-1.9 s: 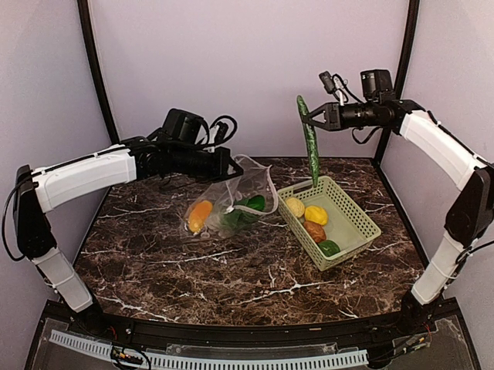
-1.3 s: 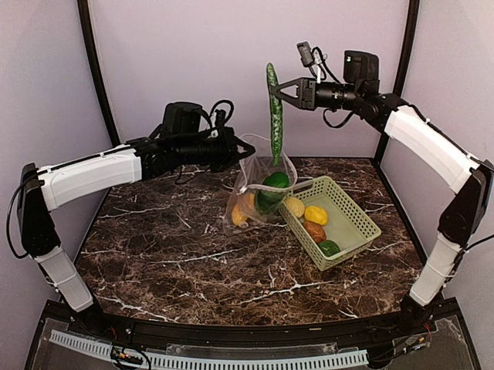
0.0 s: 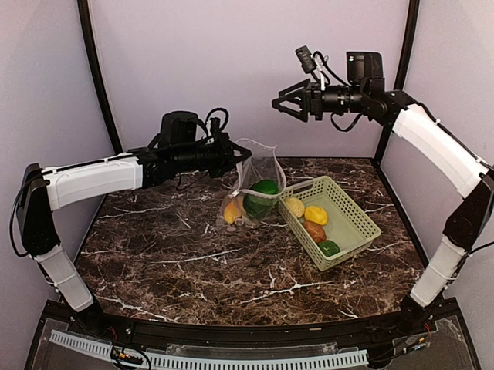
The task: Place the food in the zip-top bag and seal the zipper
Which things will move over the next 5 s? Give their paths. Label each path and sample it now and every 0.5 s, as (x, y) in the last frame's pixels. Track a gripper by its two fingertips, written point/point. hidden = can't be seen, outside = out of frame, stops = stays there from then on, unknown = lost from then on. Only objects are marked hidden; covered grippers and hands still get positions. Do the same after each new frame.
clear zip-top bag: (254, 186) (223, 196) (205, 203) (208, 206) (208, 207) (205, 204) (203, 202) (210, 203) (220, 205) (231, 207) (237, 208)
bright yellow lemon: (316, 215) (316, 215) (316, 215) (316, 215) (316, 215) (316, 215) (316, 215) (314, 204) (311, 190) (307, 177) (292, 181)
orange-yellow mango: (233, 210) (198, 212) (177, 212) (178, 212) (178, 212) (177, 210) (177, 206) (183, 206) (192, 207) (201, 207) (208, 212)
dark green leafy vegetable: (260, 198) (224, 210) (207, 217) (214, 220) (214, 220) (212, 218) (212, 215) (220, 217) (231, 220) (243, 224) (249, 222)
robot's left gripper: (249, 154)/(249, 153) (207, 129)/(207, 129) (218, 181)/(218, 181) (220, 185)/(220, 185) (219, 182)/(220, 182) (218, 176)/(219, 176) (206, 178)/(206, 178) (207, 178)/(207, 178) (217, 177)/(218, 177) (246, 185)/(247, 185) (252, 181)/(253, 181)
robot's right gripper: (274, 104)/(280, 96) (323, 128)/(337, 122) (334, 157)/(346, 150) (335, 195)/(344, 189) (327, 207)/(337, 201) (312, 211)/(324, 204) (313, 218)/(326, 212) (315, 217)/(324, 213) (328, 186)/(337, 179) (308, 184)/(312, 172) (285, 195)/(286, 183)

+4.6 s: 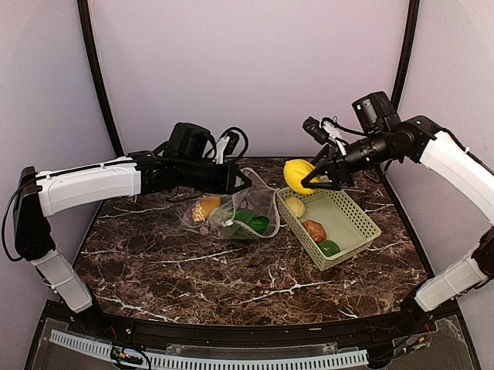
clear zip-top bag: (235, 207) (238, 208) (241, 210) (243, 211) (242, 209) (229, 208) (221, 212) (219, 217) (217, 218) stops
bright yellow lemon: (301, 177) (288, 182) (276, 188) (265, 192) (251, 197) (232, 202) (220, 208) stops
orange-yellow mango: (205, 208) (209, 213) (212, 219) (211, 225) (208, 229) (199, 221) (194, 215) stops
dark green leafy vegetable: (247, 224) (249, 222) (252, 220) (251, 220) (251, 219) (236, 224) (227, 231) (226, 234) (222, 235) stops
robot's left gripper: (249, 184)/(250, 184) (253, 182)/(254, 182) (251, 182)/(251, 182) (261, 190)/(262, 190) (246, 181)/(247, 181) (209, 151)/(210, 151) (224, 186)/(225, 186) (223, 195)/(224, 195) stops
robot's right gripper: (303, 184)/(305, 173) (279, 199)/(280, 186) (270, 199)/(275, 188) (264, 198)/(273, 184) (269, 193)/(281, 169) (308, 184)/(322, 164) (317, 199)/(332, 182) (322, 217)/(336, 198) (329, 232)/(338, 213) (329, 249)/(335, 231) (328, 255)/(334, 239)

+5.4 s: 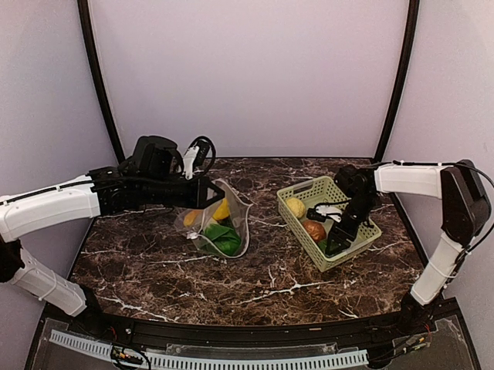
clear zip-top bag: (215, 220) (223, 217) (231, 214) (237, 212) (240, 210) (242, 209) (242, 208) (222, 203) (208, 201) (211, 206) (214, 211)
bright yellow lemon: (220, 210) (220, 208) (221, 207) (227, 206) (230, 206) (232, 205) (234, 207) (229, 206) (220, 202) (218, 203) (218, 207)
round green fruit: (329, 248) (315, 224) (302, 200) (275, 197) (261, 201) (259, 202) (257, 203) (230, 201) (214, 202) (211, 204) (205, 205)
orange-yellow mango: (192, 217) (196, 216) (200, 215) (206, 216) (209, 218) (211, 219) (211, 220) hidden (198, 207) (195, 214) (192, 223)
dark green leafy vegetable: (220, 239) (229, 237) (238, 234) (245, 232) (249, 230) (252, 228) (250, 228) (218, 221) (201, 221) (211, 229) (219, 235)
robot's left gripper: (223, 195)/(224, 195) (229, 196)/(230, 196) (244, 190)/(244, 190) (250, 183)/(251, 183) (251, 183)/(252, 183) (253, 181)/(254, 181) (254, 180)/(254, 180) (197, 142)/(197, 142) (217, 186)/(218, 186) (216, 182)/(217, 182) (223, 182)/(223, 182)
robot's right gripper: (329, 253)/(334, 241) (336, 239)/(341, 228) (316, 202)/(318, 191) (280, 192)/(279, 181) (265, 201)/(268, 189) (259, 203)/(265, 185) (256, 203)/(265, 180) (295, 158)/(306, 135) (310, 176)/(322, 158) (281, 214)/(278, 191) (240, 255)/(232, 231)

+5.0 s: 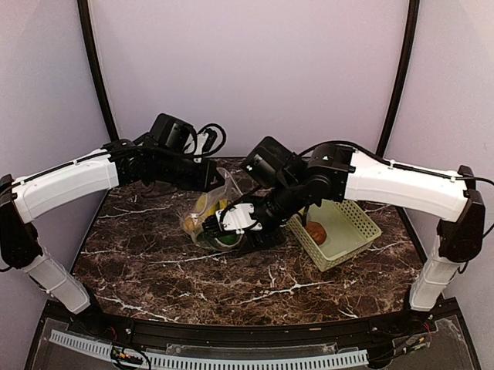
clear zip-top bag: (214, 211) (214, 211) (213, 205) (213, 205) (215, 215) (201, 207) (201, 209) (204, 214) (204, 216) stops
bright yellow lemon: (218, 207) (219, 206) hidden hidden hidden (201, 208) (202, 213) (203, 216) stops
brown potato: (313, 232) (313, 232) (313, 232) (313, 232) (313, 232) (313, 232) (313, 232) (313, 232) (313, 232) (315, 230) (321, 202)
orange-yellow mango: (192, 223) (192, 223) (193, 227) (195, 238) (201, 254) hidden (188, 224) (186, 226) (183, 231) (183, 233) (183, 235)
dark green leafy vegetable: (219, 235) (219, 235) (217, 227) (216, 224) (216, 229) (197, 223) (198, 230) (203, 235) (204, 237) (207, 239) (209, 241)
robot's left gripper: (223, 182)/(223, 182) (225, 182)/(225, 182) (223, 178)/(224, 178) (206, 162)/(207, 162) (211, 175)/(211, 175) (198, 162)/(199, 162) (202, 182)/(202, 182) (204, 184)/(204, 184) (204, 185)/(205, 186) (205, 188)/(206, 188) (206, 189)/(207, 189)
robot's right gripper: (239, 255)/(231, 231) (236, 248)/(234, 241) (228, 216)/(227, 215) (226, 199)/(226, 198) (227, 208)/(225, 191) (305, 153)/(310, 134) (315, 212)/(322, 200) (313, 226)/(321, 213) (312, 236)/(320, 223) (315, 234)/(322, 225) (322, 210)/(329, 200)

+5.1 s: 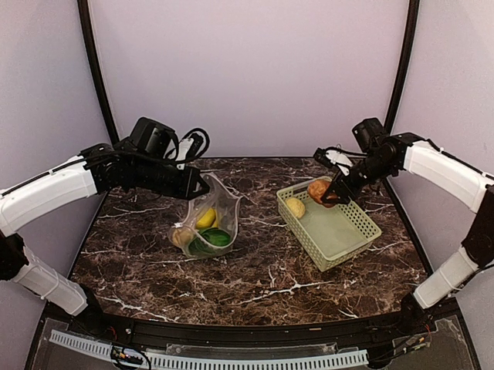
bright yellow lemon: (205, 218) (207, 219) (207, 219) (225, 227) (230, 229) (232, 228) (233, 230) hidden hidden (230, 230) hidden
brown potato: (323, 193) (285, 184) (239, 208) (216, 204) (206, 202) (210, 207) (213, 214) (214, 217) (212, 214) hidden hidden
orange-yellow mango: (183, 235) (183, 236) (183, 235) hidden hidden hidden hidden hidden hidden (197, 252) (192, 243)
dark green leafy vegetable: (209, 241) (211, 242) (210, 240) (207, 241) (205, 239) (205, 239) (205, 241) (206, 242) (209, 243) (205, 227) (208, 225)
robot's left gripper: (207, 189)/(208, 189) (208, 191)/(208, 191) (209, 184)/(209, 184) (211, 184)/(212, 184) (210, 183)/(211, 183) (208, 183)/(208, 183) (206, 183)/(207, 183) (206, 183)/(207, 183) (209, 184)/(209, 184) (217, 184)/(218, 184) (202, 160)/(202, 160)
robot's right gripper: (323, 200)/(329, 189) (292, 193)/(290, 175) (243, 225)/(237, 201) (220, 217)/(214, 192) (213, 215)/(210, 191) (211, 216)/(210, 188) (212, 216)/(211, 184) (227, 233)/(219, 208) (226, 246)/(224, 241) (215, 205)/(215, 204) (217, 205)/(217, 202)

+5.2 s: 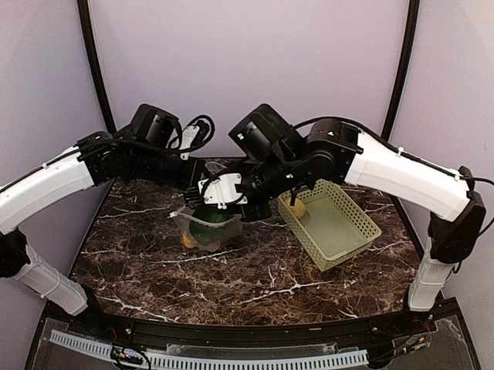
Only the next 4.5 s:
clear zip-top bag: (209, 210) (219, 217) (220, 212) (221, 212) (221, 211) (221, 211) (222, 213) (223, 214) (224, 216) (224, 219)
pale yellow wrinkled food: (294, 207) (294, 207) (294, 207) (294, 207) (294, 207) (294, 207) (294, 207) (296, 208) (303, 188) (301, 144)
orange-yellow mango: (190, 239) (207, 221) stops
dark green leafy vegetable: (210, 224) (224, 236) (224, 233) (225, 233) (225, 233) (225, 233) (225, 235) (226, 236) (226, 238) (226, 240)
robot's left gripper: (213, 180)/(213, 180) (221, 191)/(222, 191) (217, 184)/(218, 184) (218, 184)/(219, 184) (220, 183)/(220, 183) (220, 183)/(221, 183) (222, 185)/(223, 185) (223, 188)/(223, 188) (222, 191)/(223, 191) (222, 194)/(222, 194)
robot's right gripper: (220, 214)/(218, 204) (244, 185)/(243, 164) (303, 175)/(309, 162) (304, 181)/(316, 173) (297, 174)/(311, 168) (294, 192)/(306, 188) (290, 204)/(302, 199) (290, 210)/(300, 206) (304, 185)/(313, 179) (296, 148)/(300, 136)

